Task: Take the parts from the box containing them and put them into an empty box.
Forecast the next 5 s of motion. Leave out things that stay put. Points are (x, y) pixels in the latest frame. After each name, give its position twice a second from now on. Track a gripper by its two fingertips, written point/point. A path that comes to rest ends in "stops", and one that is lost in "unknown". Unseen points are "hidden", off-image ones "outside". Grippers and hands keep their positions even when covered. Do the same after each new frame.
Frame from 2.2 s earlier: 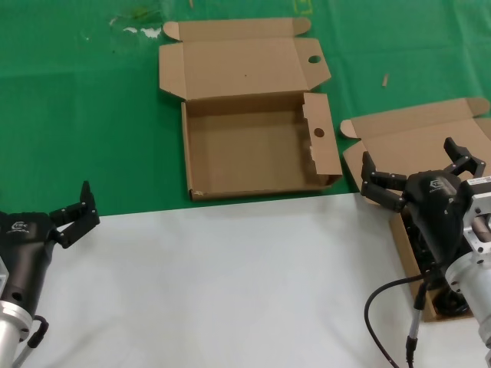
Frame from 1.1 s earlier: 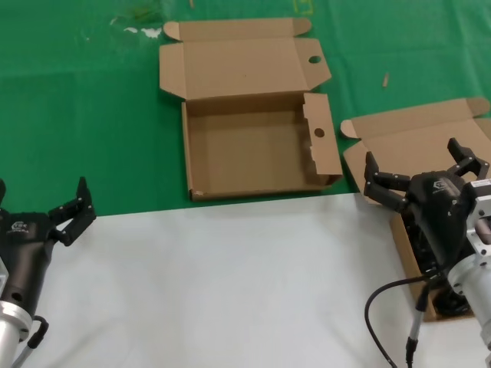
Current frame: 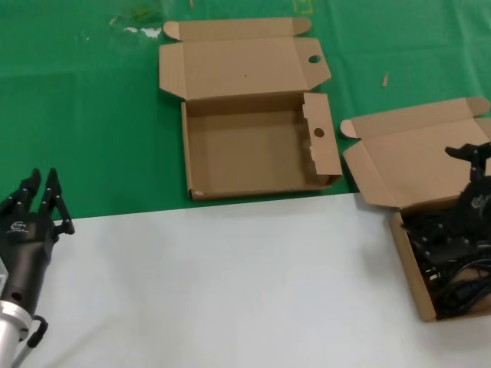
bundled black power cable: (473, 239) (473, 239) (473, 239) (473, 239) (473, 239) (471, 232) (452, 207) (362, 126) (283, 75) (241, 108) (239, 132)
robot's right gripper: (404, 229)/(447, 157) (469, 271)/(473, 187) outside/(486, 203) outside/(483, 211) outside/(486, 224) (481, 261)/(478, 241) (472, 221)/(471, 211) (390, 111)/(389, 101) (270, 83)/(270, 73) (233, 122)/(232, 113) (228, 135)/(227, 122)

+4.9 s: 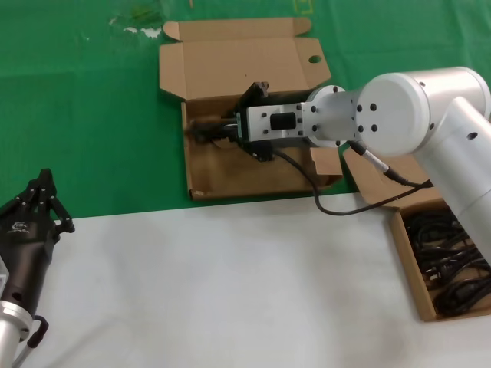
bundled black power cable: (239, 130) (240, 140) (240, 146) stops
robot's left gripper: (41, 171)/(46, 171) (41, 171)/(46, 171) (41, 171)/(46, 171) (34, 172)/(53, 171) (16, 175)/(68, 175) (3, 180)/(78, 179) outside/(83, 182) stops
robot's right gripper: (228, 135)/(227, 124) (225, 108)/(229, 79) (226, 88)/(237, 59) (222, 116)/(262, 42) (236, 118)/(295, 49) (269, 120)/(340, 68) (316, 133)/(392, 101) (361, 157)/(440, 142) stops

